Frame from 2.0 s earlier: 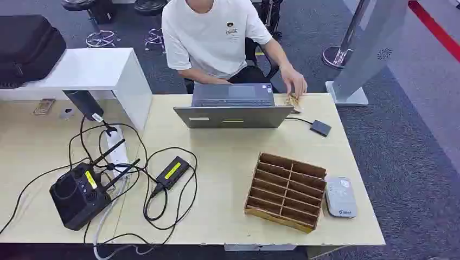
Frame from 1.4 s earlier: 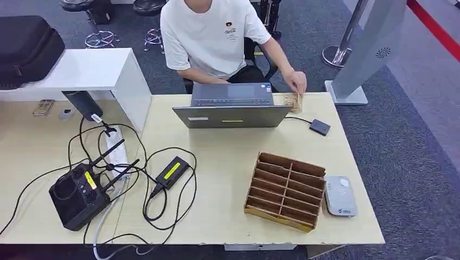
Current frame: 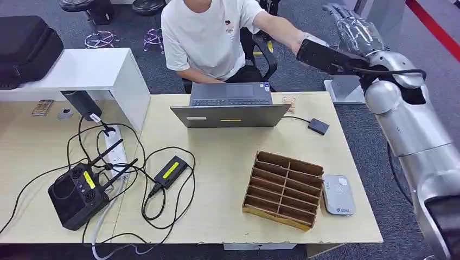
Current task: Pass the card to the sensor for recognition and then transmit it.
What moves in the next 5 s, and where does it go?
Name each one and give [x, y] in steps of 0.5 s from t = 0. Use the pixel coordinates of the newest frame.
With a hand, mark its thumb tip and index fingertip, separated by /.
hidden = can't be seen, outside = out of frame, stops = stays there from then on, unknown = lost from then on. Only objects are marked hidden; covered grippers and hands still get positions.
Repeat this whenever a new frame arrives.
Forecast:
gold printed card: hidden [313, 57] [325, 73] [339, 93] [345, 119] [339, 147] [333, 169] [337, 170] [349, 154] [363, 152] [377, 169]
right robot hand: [327, 49]/[323, 7] [318, 60]/[316, 40] [328, 78]/[328, 64] [342, 98]/[345, 85] [349, 124]/[351, 113] [342, 150]/[342, 141] [335, 172]/[332, 164] [339, 174]/[336, 165] [353, 157]/[349, 149] [365, 156]/[369, 149] [379, 173]/[382, 167]
human hand on the right: [320, 43]/[329, 50] [310, 51]/[323, 61] [291, 63]/[302, 72] [269, 76]/[278, 84] [259, 82]/[267, 90] [265, 81]/[267, 88] [292, 87]/[293, 90] [300, 90]/[308, 92] [299, 90]/[308, 92] [292, 58]/[297, 64] [289, 154]/[298, 165]

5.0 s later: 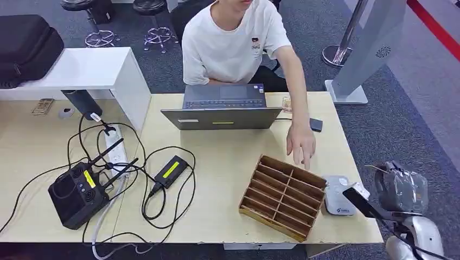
gold printed card: [377, 169] [360, 186] [342, 204] [342, 200] [359, 161] [355, 103] [301, 71] hidden hidden hidden [289, 103]
slotted cardboard organizer: [283, 197] [278, 185] [277, 177] stops
gray card reader: [339, 195] [337, 195] [337, 195] [334, 186] [333, 183] [335, 193] [337, 199] [337, 200] [337, 200] [337, 200] hidden
right robot hand: [379, 173]/[382, 167] [362, 190]/[361, 182] [344, 208]/[344, 200] [343, 204]/[343, 196] [361, 165]/[361, 157] [358, 106]/[358, 98] [305, 76]/[304, 65] [267, 78]/[266, 58] [259, 99]/[264, 60] [266, 140]/[282, 91] [278, 195]/[305, 151]
human hand on the right: [289, 154]/[298, 165] [281, 154]/[290, 157] [275, 141]/[280, 149] [290, 104]/[293, 110] [298, 119]/[307, 129] [309, 155]/[321, 167] [284, 107]/[294, 113] [266, 68]/[273, 73] outside outside [282, 105]/[291, 111]

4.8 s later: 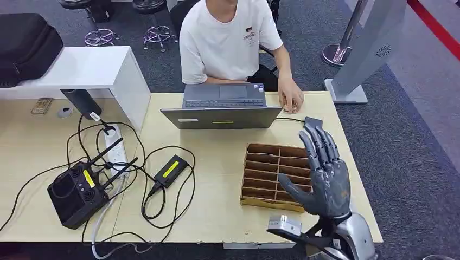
right robot hand: [280, 177]/[303, 134] [275, 222]/[308, 176] [263, 226]/[282, 180] [256, 227]/[271, 182] [249, 228]/[260, 183] [251, 227]/[260, 183] [255, 223]/[266, 180] [254, 218]/[266, 176] [256, 215]/[269, 174] [263, 208]/[272, 179] [269, 199]/[270, 188]
human hand on the right: [282, 105]/[290, 111] [282, 106]/[292, 111] [295, 88]/[305, 90] outside outside outside outside outside outside outside outside

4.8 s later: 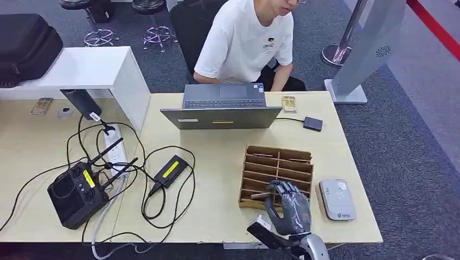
slotted cardboard organizer: [276, 180] [276, 186] [276, 192] [274, 206] [274, 206] [274, 206] [274, 198] [275, 186] stops
gold printed card: [262, 195] [262, 203] [262, 211] [258, 228] [257, 229] [257, 229] [256, 218] [255, 203] stops
gold printed card: [298, 161] [296, 165] [294, 169] [291, 178] [291, 182] [291, 182] [293, 175] [295, 165] stops
right robot hand: [268, 200]/[270, 187] [271, 199]/[270, 189] [274, 198]/[270, 190] [281, 199]/[275, 194] [281, 209]/[280, 196] [277, 235]/[299, 192] [280, 256]/[316, 187] [286, 259]/[315, 187] [279, 240]/[305, 177] [270, 198]/[290, 153] [285, 178]/[290, 141]
human hand on the right: outside outside outside outside [282, 60]/[280, 68] [284, 111]/[287, 121] [287, 157]/[297, 168] [292, 99]/[297, 106] [301, 33]/[302, 38] [317, 48]/[320, 56] [318, 27]/[320, 34]

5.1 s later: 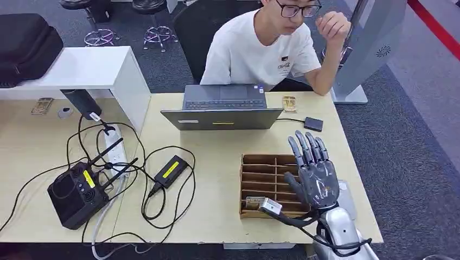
right robot hand: [287, 175]/[290, 139] [289, 175]/[291, 139] [290, 176]/[291, 140] [291, 176]/[292, 140] [293, 175]/[295, 139] [295, 172]/[295, 143] [301, 167]/[302, 158] [303, 166]/[304, 155] [302, 160]/[303, 144] [300, 169]/[314, 133] [297, 172]/[305, 136]
human hand on the right: [318, 22]/[320, 29] [301, 24]/[301, 28] [285, 26]/[283, 27] [272, 27]/[268, 26] [273, 25]/[269, 25] [275, 24]/[271, 24] [275, 24]/[271, 24] [273, 23]/[269, 25] [267, 22]/[264, 27] [262, 80]/[270, 88] [259, 85]/[266, 94]
human hand on the left: outside outside outside outside outside outside outside outside outside [249, 68]/[251, 73] [194, 85]/[182, 100]

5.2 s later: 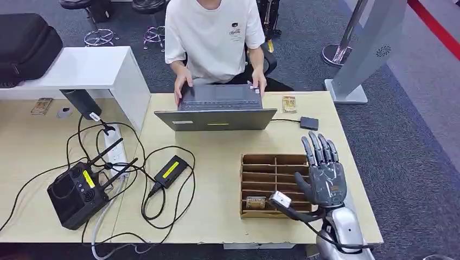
gray laptop: [218, 108] [210, 109] [205, 109] stops
small dark USB hub: [309, 123] [302, 122] [298, 122] stops
right robot hand: [297, 174]/[304, 139] [295, 173]/[302, 137] [293, 172]/[299, 139] [296, 169]/[298, 149] [303, 167]/[302, 159] [309, 168]/[306, 161] [316, 162]/[312, 156] [318, 153]/[331, 134] [304, 158]/[327, 124] [288, 175]/[300, 141] [285, 184]/[295, 149]
human hand on the left: [190, 85]/[178, 100] [184, 83]/[173, 97] [196, 78]/[191, 88] [221, 72]/[224, 78] outside outside outside outside outside outside outside

